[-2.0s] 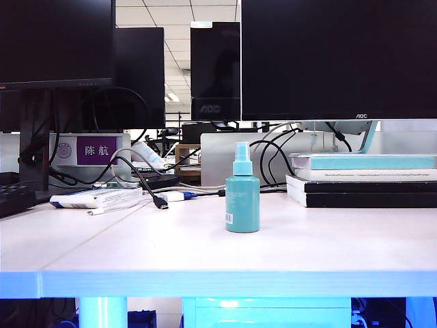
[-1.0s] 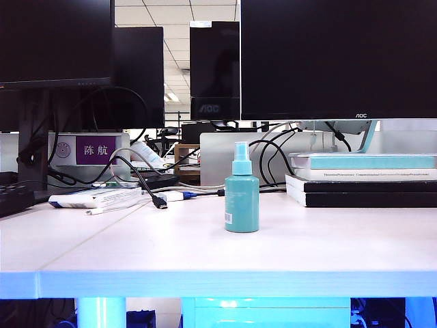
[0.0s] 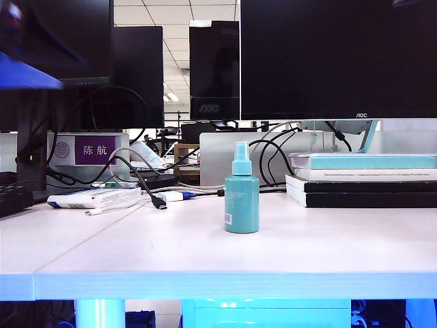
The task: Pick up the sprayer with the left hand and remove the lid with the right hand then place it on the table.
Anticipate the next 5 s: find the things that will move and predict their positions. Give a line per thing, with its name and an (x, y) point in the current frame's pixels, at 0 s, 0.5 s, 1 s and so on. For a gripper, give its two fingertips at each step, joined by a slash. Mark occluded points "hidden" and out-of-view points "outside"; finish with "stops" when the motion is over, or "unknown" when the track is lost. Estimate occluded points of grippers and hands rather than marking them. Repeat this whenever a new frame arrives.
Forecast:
teal spray bottle: (242, 193) (242, 193) (242, 193) (242, 193) (244, 193) (246, 185) (248, 174) (255, 136) (275, 131) (289, 136) (306, 116)
clear plastic lid: (242, 151) (242, 151) (242, 151) (242, 151) (244, 150) (244, 143) (244, 132) (244, 92) (264, 85) (279, 90) (295, 68)
robot's left gripper: (67, 82)/(92, 67) (143, 155)/(157, 147) (182, 173)/(195, 171) (200, 176)/(206, 177) (240, 198)/(251, 200) (251, 202)/(265, 206) (261, 194)/(267, 193) (272, 149)/(272, 136) (280, 132)/(270, 106) (311, 162)/(313, 140) (327, 129)/(323, 100)
robot's right gripper: outside (365, 35)/(402, 69) (356, 47)/(385, 83) (359, 55)/(388, 90) (356, 59)/(384, 93) (356, 57)/(384, 90) (356, 57)/(384, 90) (349, 27)/(364, 71) (326, 30)/(332, 88) (316, 31)/(324, 82) (316, 51)/(315, 110)

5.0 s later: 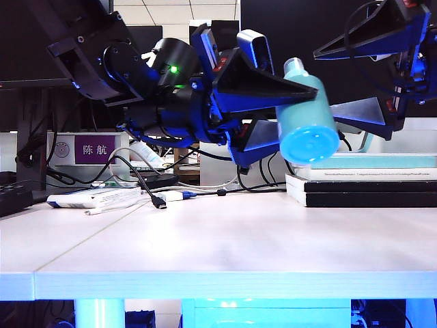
teal spray bottle: (305, 116) (323, 121) (330, 122) (328, 123) (327, 125) (328, 129) (326, 121) (326, 125) (294, 138) (259, 151) (240, 147)
clear plastic lid: (295, 68) (310, 71) (316, 71) (315, 72) (314, 74) (315, 76) (312, 69) (313, 72) (319, 80) (325, 89) (337, 119)
robot's left gripper: (327, 129)/(323, 100) (350, 135)/(349, 104) (351, 137)/(351, 106) (350, 139)/(350, 108) (349, 142)/(349, 112) (350, 151)/(352, 122) (351, 147)/(352, 118) (350, 156)/(351, 128) (349, 218)/(353, 186) (293, 148)/(298, 129) (254, 152)/(263, 150)
robot's right gripper: (316, 51)/(315, 110) (300, 40)/(295, 108) (298, 60)/(296, 92) (297, 65)/(296, 78) (296, 66)/(295, 79) (297, 68)/(296, 81) (295, 58)/(294, 71) (299, 62)/(298, 74) (304, 47)/(304, 57) (306, 46)/(307, 57) (317, 112)/(322, 118)

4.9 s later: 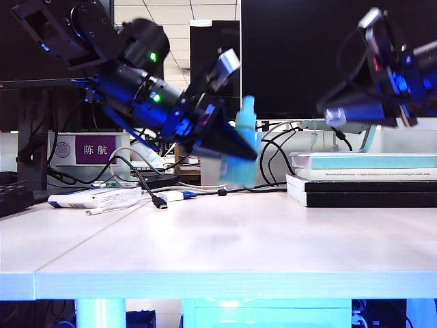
teal spray bottle: (242, 148) (228, 141) (214, 134) (213, 158) (209, 176) (208, 187) stops
clear plastic lid: (335, 117) (344, 127) (353, 138) (354, 166) (353, 179) (356, 208) (353, 212) (356, 213) (383, 218) (398, 221) (398, 221)
robot's left gripper: (252, 160)/(262, 157) (251, 140)/(260, 140) (219, 143)/(229, 140) (223, 175)/(233, 174) (218, 188)/(229, 188) (217, 198)/(228, 198) (218, 200)/(229, 201) (217, 200)/(231, 200) (209, 212)/(236, 212) (211, 186)/(237, 182) (207, 160)/(233, 152)
robot's right gripper: (315, 105)/(319, 112) (328, 122)/(334, 127) (333, 130)/(340, 134) (330, 152)/(337, 156) (331, 178)/(339, 181) (333, 199)/(340, 201) (332, 214)/(340, 217) (319, 211)/(350, 221) (315, 208)/(353, 220) (310, 198)/(346, 213) (317, 130)/(351, 146)

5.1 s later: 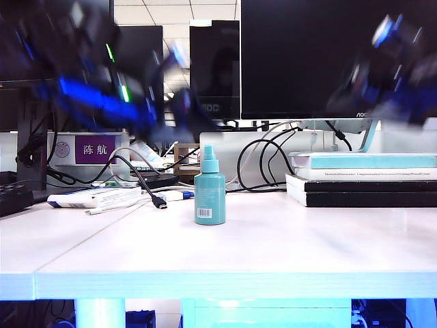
robot's left gripper: (199, 140)/(226, 131) outside outside outside outside outside outside outside outside outside outside
robot's right gripper: (326, 101)/(360, 117) outside outside outside outside outside outside outside outside outside outside

